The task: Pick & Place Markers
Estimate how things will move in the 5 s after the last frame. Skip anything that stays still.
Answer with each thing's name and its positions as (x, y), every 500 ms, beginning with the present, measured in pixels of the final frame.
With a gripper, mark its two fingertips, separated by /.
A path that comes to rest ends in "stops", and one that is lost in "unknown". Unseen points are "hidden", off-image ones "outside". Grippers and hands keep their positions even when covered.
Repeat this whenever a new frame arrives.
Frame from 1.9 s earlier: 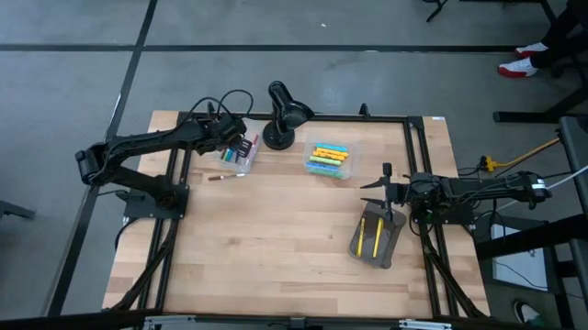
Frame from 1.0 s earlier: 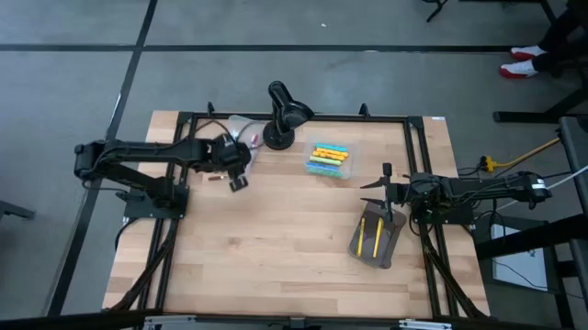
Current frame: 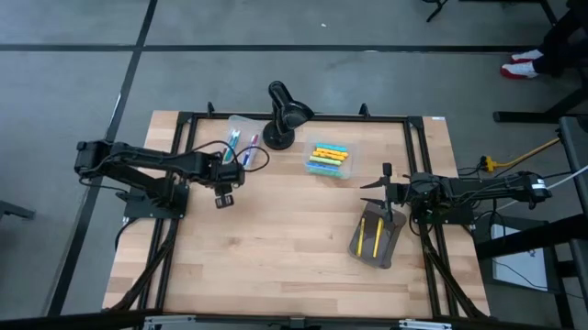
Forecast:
white marker with brown cap: hidden hidden hidden (227, 177) (227, 177) hidden hidden hidden (232, 183) (251, 186) (270, 188)
robot's left gripper: (227, 179)/(228, 186) (226, 177)/(230, 182) (224, 174)/(228, 180) (224, 173)/(228, 180) (224, 171)/(228, 180) (220, 171)/(225, 178) (221, 177)/(226, 184) (222, 181)/(227, 185) (227, 188)/(228, 189) (247, 204)/(247, 205) (271, 202)/(272, 203)

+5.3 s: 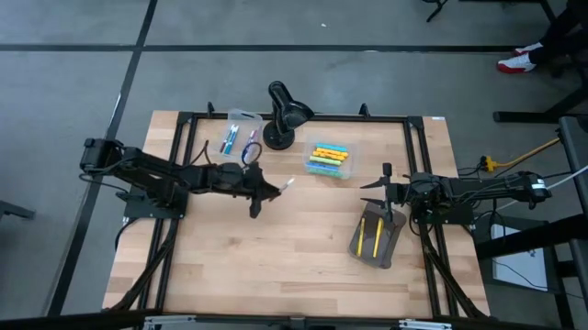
white marker with brown cap: (281, 190) (283, 172) (285, 155) (281, 141) (269, 124) (257, 107) (244, 108) (242, 120) (238, 122) (234, 129) (231, 138)
robot's left gripper: (281, 192)/(281, 194) (285, 173)/(285, 175) (285, 156)/(286, 158) (282, 143)/(283, 144) (273, 128)/(273, 129) (259, 110)/(260, 111) (244, 112)/(246, 112) (242, 125)/(243, 125) (239, 128)/(240, 129) (232, 125)/(236, 127) (233, 123)/(238, 125)

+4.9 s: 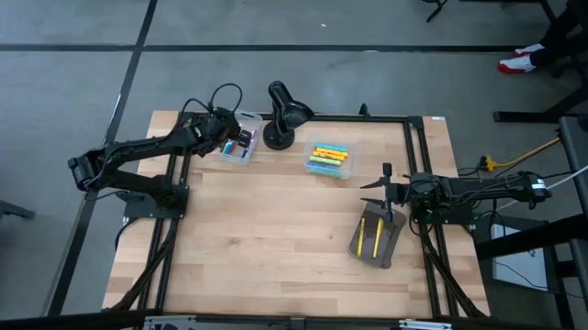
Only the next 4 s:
robot's left gripper: (232, 122)/(238, 125) (246, 127)/(251, 131) (268, 162)/(269, 167) (251, 167)/(252, 173) (242, 169)/(243, 175) (236, 178)/(236, 184) (234, 183)/(234, 189) stops

